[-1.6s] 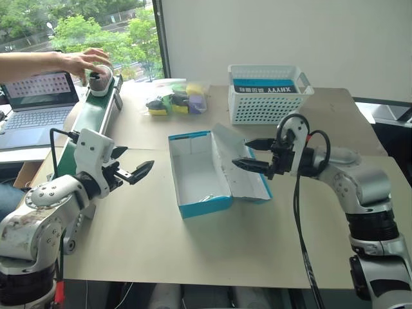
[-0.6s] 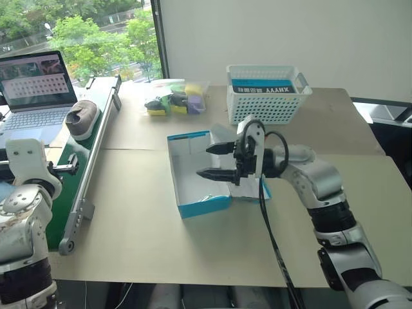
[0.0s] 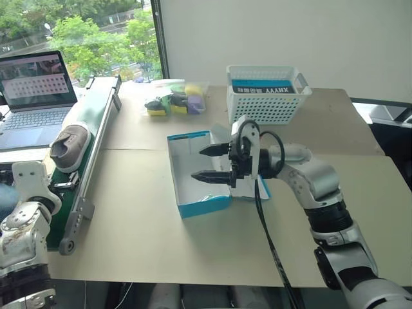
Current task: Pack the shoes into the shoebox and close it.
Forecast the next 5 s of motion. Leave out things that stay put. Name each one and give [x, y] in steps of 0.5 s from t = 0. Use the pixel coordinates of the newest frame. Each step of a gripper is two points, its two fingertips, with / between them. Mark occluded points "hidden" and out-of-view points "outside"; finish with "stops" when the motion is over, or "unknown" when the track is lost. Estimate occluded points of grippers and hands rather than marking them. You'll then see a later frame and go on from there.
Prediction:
grey shoe with white sole: [71, 147] [87, 133] [113, 117] [174, 103] [204, 102] [204, 98] [204, 94] [213, 95] [214, 91] [214, 92] [204, 108]
left gripper: [42, 171]/[77, 173] [70, 149]/[96, 151] [106, 128]/[125, 132] [171, 116]/[183, 120] [199, 115]/[212, 119] [200, 111]/[213, 115] [200, 106]/[213, 110] [207, 107]/[220, 111] [207, 105]/[220, 110] [192, 117]/[210, 125] [165, 138]/[188, 152]
right gripper: [198, 152]/[191, 175] [201, 137]/[191, 158] [205, 118]/[193, 134] [213, 85]/[205, 85] [224, 74]/[219, 69] [226, 78]/[222, 75] [229, 82]/[226, 81] [221, 78]/[216, 76] [211, 90]/[205, 89] [212, 98]/[207, 99] [203, 114]/[199, 115]

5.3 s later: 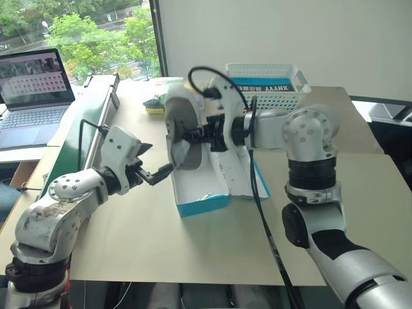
grey shoe with white sole: [184, 128] [198, 162] [205, 167] [218, 163] [213, 162] [202, 173] stops
grey shoe with white sole: hidden hidden hidden hidden hidden hidden [91, 79] [90, 95] [81, 115] [73, 137] [65, 160]
blue shoebox with hinged lid: [212, 171] [210, 171] [210, 167] [219, 159] [217, 159] [206, 168] stops
left gripper: [153, 145]/[174, 165] [164, 157]/[183, 182] [166, 155]/[185, 181] [169, 154]/[188, 180] [169, 153]/[188, 178] [169, 151]/[189, 176] [103, 134]/[133, 137] [55, 144]/[88, 145] [51, 146]/[83, 148] [46, 147]/[76, 149] [53, 156]/[69, 160]
right gripper: [185, 133]/[182, 136] [198, 162]/[194, 165] [205, 166]/[202, 169] [211, 162]/[210, 168] [205, 151]/[207, 167] [197, 117]/[187, 135] [192, 96]/[175, 115] [172, 119]/[160, 145] [182, 134]/[171, 159] [188, 143]/[177, 168] [189, 145]/[178, 168]

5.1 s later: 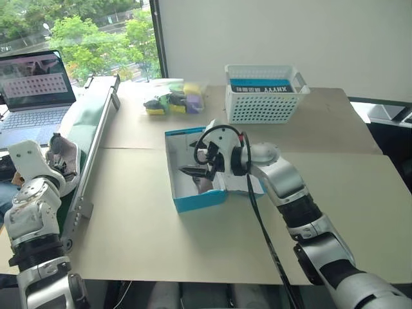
grey shoe with white sole: [64, 164] [77, 129] [170, 117] [177, 113] [183, 108] [187, 108] [194, 98] [190, 154] [186, 169] [184, 173] [184, 176]
left gripper: [55, 158]/[67, 162] [60, 123]/[71, 125] [156, 113]/[166, 117] [163, 107]/[173, 110] [169, 103]/[179, 105] [162, 112]/[176, 110] [109, 124]/[128, 125] [121, 112]/[139, 115] [128, 117]/[145, 120] [135, 127]/[152, 134] [148, 149]/[161, 160]
right gripper: [189, 145]/[178, 169] [189, 142]/[176, 164] [185, 117]/[168, 120] [185, 107]/[174, 108] [188, 104]/[181, 106] [191, 103]/[186, 104] [199, 93]/[195, 95] [192, 146]/[188, 149] [192, 157]/[185, 163] [197, 151]/[184, 161] [217, 151]/[203, 163]

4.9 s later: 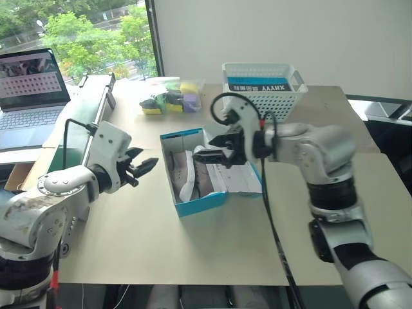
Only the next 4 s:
blue shoebox with hinged lid: [209, 169] [209, 169] [209, 169] [211, 164] [209, 158] [195, 164] [188, 168] stops
left gripper: [144, 149]/[158, 158] [163, 151]/[174, 166] [173, 155]/[179, 172] [171, 158]/[176, 176] [170, 161]/[173, 179] [161, 167]/[166, 185] [156, 170]/[162, 190] [155, 170]/[166, 192] [155, 169]/[169, 195]
right gripper: [208, 143]/[192, 156] [255, 184]/[247, 191] [255, 204]/[249, 207] [264, 183]/[260, 185] [266, 155]/[261, 157] [224, 158]/[219, 160] [197, 161]/[193, 166] [206, 156]/[200, 170] [215, 152]/[207, 174]

